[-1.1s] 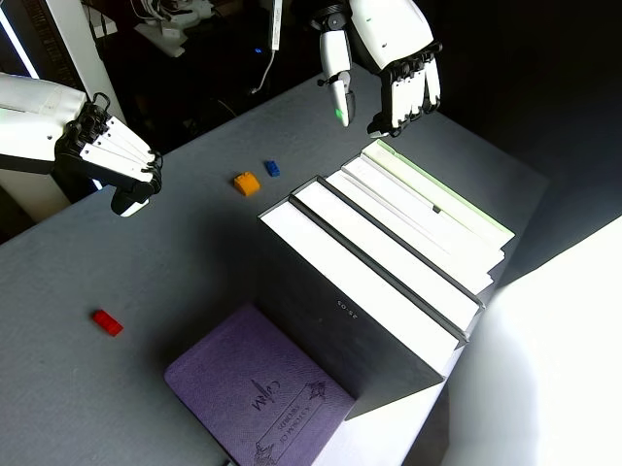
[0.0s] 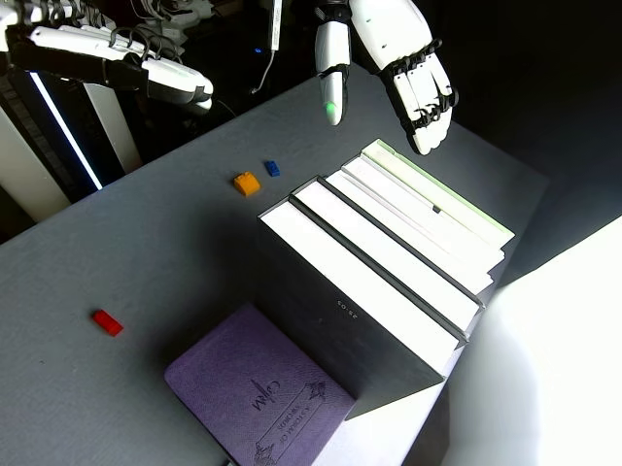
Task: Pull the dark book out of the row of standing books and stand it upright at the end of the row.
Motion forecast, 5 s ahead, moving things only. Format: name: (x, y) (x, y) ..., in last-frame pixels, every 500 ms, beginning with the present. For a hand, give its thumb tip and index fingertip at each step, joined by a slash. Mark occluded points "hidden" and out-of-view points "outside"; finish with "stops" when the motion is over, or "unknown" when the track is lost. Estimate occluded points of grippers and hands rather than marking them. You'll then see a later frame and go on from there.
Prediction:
dark hardcover book: (356, 293) (356, 293) (356, 293) (356, 293) (352, 293) (336, 279) (307, 250) (286, 236) (277, 239) (270, 247) (267, 250)
left robot hand: (136, 87)/(205, 107) (156, 86)/(258, 117) (209, 102)/(327, 146) (212, 129)/(322, 185) (207, 131)/(315, 185) (182, 123)/(287, 173) (144, 109)/(243, 153) (123, 119)/(214, 160) (114, 156)/(190, 194) (116, 186)/(177, 221) (114, 189)/(177, 216)

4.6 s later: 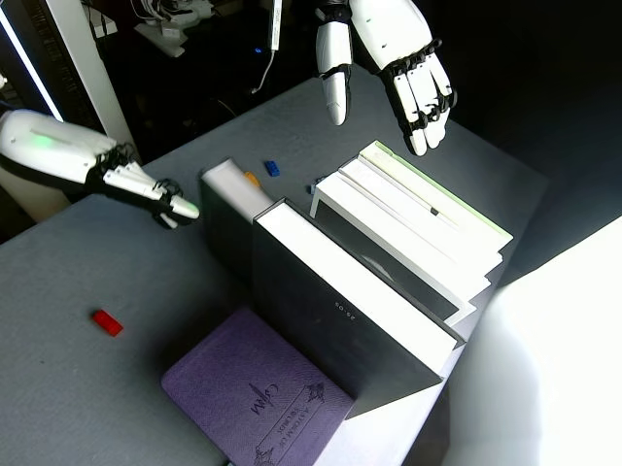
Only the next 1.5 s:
left robot hand: (117, 192)/(175, 226) (114, 188)/(177, 214) (111, 183)/(179, 202) (109, 180)/(181, 192)
right robot hand: (338, 123)/(419, 154) (340, 123)/(414, 155) (341, 123)/(408, 155) (342, 123)/(404, 155)

